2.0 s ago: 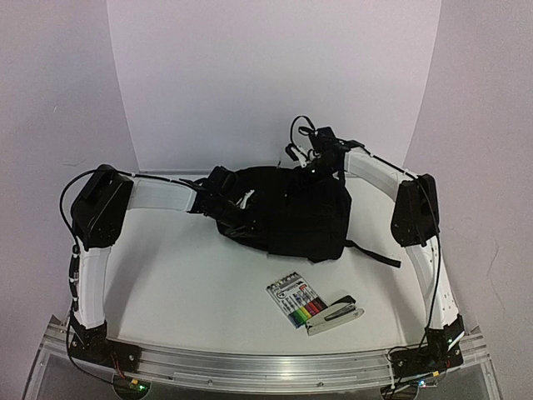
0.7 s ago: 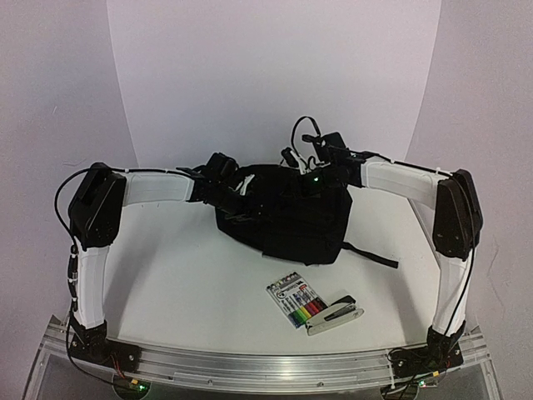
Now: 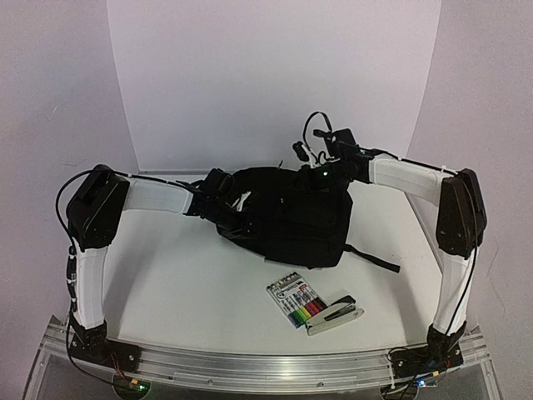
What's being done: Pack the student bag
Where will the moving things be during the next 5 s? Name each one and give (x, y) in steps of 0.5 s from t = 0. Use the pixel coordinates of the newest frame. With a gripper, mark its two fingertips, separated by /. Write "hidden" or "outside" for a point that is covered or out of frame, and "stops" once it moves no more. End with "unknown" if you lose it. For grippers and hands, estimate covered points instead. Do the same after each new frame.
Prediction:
black backpack: (286, 215) (286, 215) (285, 217) (283, 220) (281, 223) stops
left gripper: (257, 234)/(254, 238) (264, 217)/(258, 224) (268, 215)/(263, 221) (271, 215)/(268, 219) (265, 218)/(262, 222) (265, 218)/(261, 222) (265, 211)/(258, 218) (253, 220)/(242, 230) (259, 267)/(243, 274) (275, 298)/(256, 301) (278, 300)/(259, 306)
right gripper: (291, 185)/(295, 188) (292, 184)/(296, 187) (293, 185)/(296, 188) (294, 187)/(297, 189) (294, 178)/(299, 182) (298, 171)/(304, 177) (310, 167)/(320, 174) (331, 191)/(339, 205) (327, 248)/(328, 264) (319, 283)/(319, 296) (318, 296)/(320, 307)

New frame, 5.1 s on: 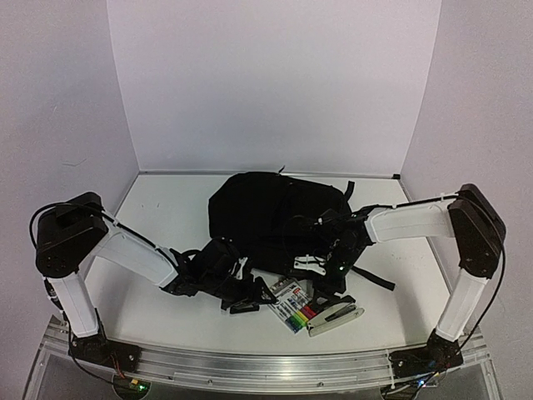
black backpack: (280, 223) (280, 223) (280, 223) (280, 222) (280, 221) (279, 219) (279, 216) (278, 214) stops
pack of colored markers: (291, 304) (287, 304) (275, 294) (268, 279) (269, 278) (268, 278) (269, 280) (270, 281) (273, 281) (278, 282) (281, 281)
left gripper: (277, 302)/(259, 309) (282, 309)/(271, 317) (269, 300)/(262, 305) (267, 285)/(262, 289) (265, 270)/(259, 277) (246, 278)/(232, 292) (251, 275)/(238, 289) (260, 269)/(250, 282) (265, 270)/(255, 279) (267, 282)/(253, 295) (280, 285)/(269, 297)
right gripper: (311, 300)/(316, 311) (300, 299)/(304, 305) (287, 283)/(290, 291) (278, 259)/(282, 268) (283, 270)/(286, 278) (286, 282)/(286, 295) (285, 285)/(286, 298) (284, 288)/(285, 300) (280, 285)/(284, 296) (279, 278)/(296, 280) (279, 273)/(300, 275)

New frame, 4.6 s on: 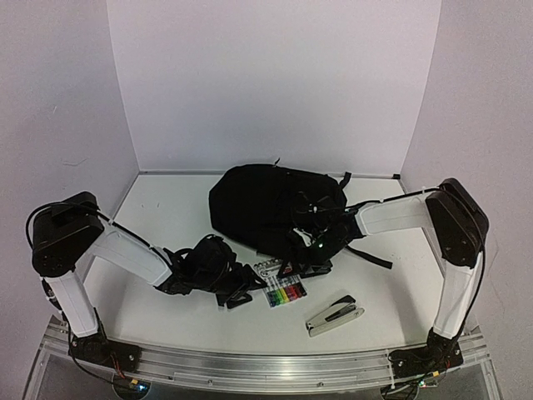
black backpack: (278, 211) (278, 211) (278, 211) (278, 211) (278, 211) (278, 211) (278, 219) (278, 233) (278, 239) stops
pack of colored markers: (280, 283) (281, 281) (272, 288) (271, 283) (240, 251) (207, 218) (193, 201) (190, 195) (196, 191) (212, 188) (213, 190)
left gripper: (267, 285)/(252, 299) (285, 285)/(275, 296) (267, 293)/(262, 302) (276, 283)/(270, 287) (244, 250)/(238, 254) (211, 215)/(205, 220) (197, 197)/(191, 202) (195, 191)/(190, 196) (202, 188)/(196, 193) (217, 186)/(211, 191) (219, 188)/(213, 193)
right gripper: (278, 276)/(299, 276) (279, 272)/(300, 275) (280, 280)/(291, 285) (280, 288)/(287, 294) (270, 262)/(275, 271) (260, 236)/(262, 247) (259, 236)/(261, 248) (264, 254)/(267, 267) (275, 242)/(279, 255) (296, 202)/(300, 211) (282, 228)/(288, 238)

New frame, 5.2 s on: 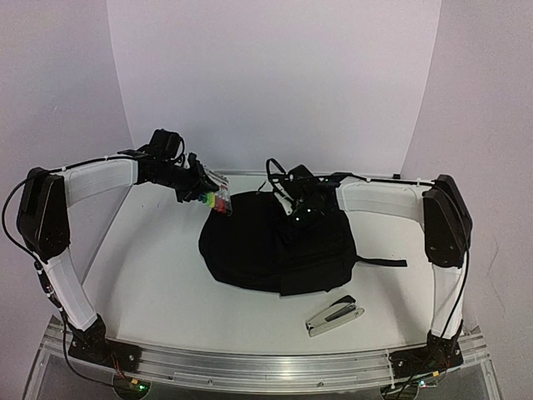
black backpack: (278, 241) (294, 234) (304, 229) stops
pack of colored markers: (213, 190) (234, 188) (258, 193) (281, 208) (277, 220) (269, 214) (267, 209) (273, 210) (286, 212) (294, 206) (296, 204)
left gripper: (219, 188)/(213, 193) (240, 186)/(234, 191) (265, 191)/(260, 196) (288, 207)/(283, 211) (283, 219)/(278, 223) (276, 212)/(271, 216) (273, 206)/(268, 211) (280, 207)/(275, 211) (294, 210)/(289, 214) (302, 204)/(297, 208) (304, 201)/(299, 206)
right gripper: (278, 231)/(285, 242) (297, 216)/(302, 223) (313, 201)/(317, 205) (321, 195)/(324, 199) (315, 212)/(320, 219) (305, 212)/(315, 223) (307, 207)/(316, 217) (315, 199)/(320, 204) (316, 195)/(319, 199) stops

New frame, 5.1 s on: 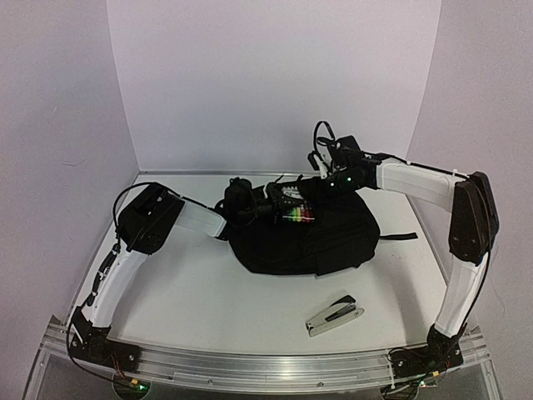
black backpack: (303, 227) (300, 229) (299, 229) (299, 229) (299, 229) (299, 229) (280, 229) (264, 226) stops
pack of colored markers: (297, 204) (297, 211) (303, 210) (307, 208) hidden hidden hidden hidden hidden hidden hidden
left gripper: (304, 201)/(299, 206) (293, 202)/(285, 216) (292, 199)/(285, 211) (294, 199)/(289, 206) (296, 205)/(290, 212) (297, 211)/(292, 218) (279, 217)/(274, 222) (269, 210)/(263, 217) (267, 200)/(259, 212) (253, 192)/(236, 208) (246, 192)/(224, 210)
right gripper: (311, 193)/(315, 197) (308, 198)/(311, 201) (305, 198)/(308, 201) (304, 197)/(307, 200) (305, 198)/(308, 201) (306, 198)/(309, 201) (280, 197)/(284, 200) (267, 194)/(270, 198) (274, 187)/(280, 194) (287, 177)/(305, 188) (337, 260)/(341, 279)

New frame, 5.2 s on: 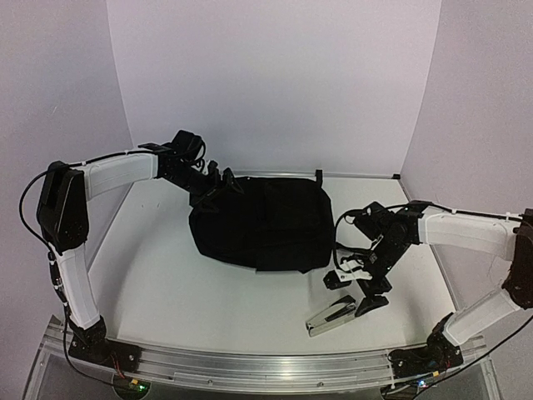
gray and black stapler: (335, 316) (335, 316) (334, 317) (309, 278) (294, 261) (283, 253) (271, 243) (255, 228) (234, 208) (218, 198) (205, 195)
left gripper: (243, 193)/(219, 211) (242, 193)/(217, 212) (238, 193)/(213, 211) (260, 188)/(241, 210) (282, 210)/(267, 231) (287, 230)/(272, 245) (287, 234)/(277, 246) (273, 223)/(266, 233) (249, 205)/(243, 211) (232, 196)/(226, 201) (219, 193)/(213, 198)
right gripper: (357, 293)/(356, 316) (343, 302)/(348, 322) (342, 307)/(347, 318) (315, 267)/(320, 279) (301, 250)/(307, 264) (293, 241)/(299, 256) (282, 231)/(288, 246) (277, 215)/(286, 236) (275, 193)/(288, 223) (268, 192)/(280, 217) (259, 202)/(266, 215)

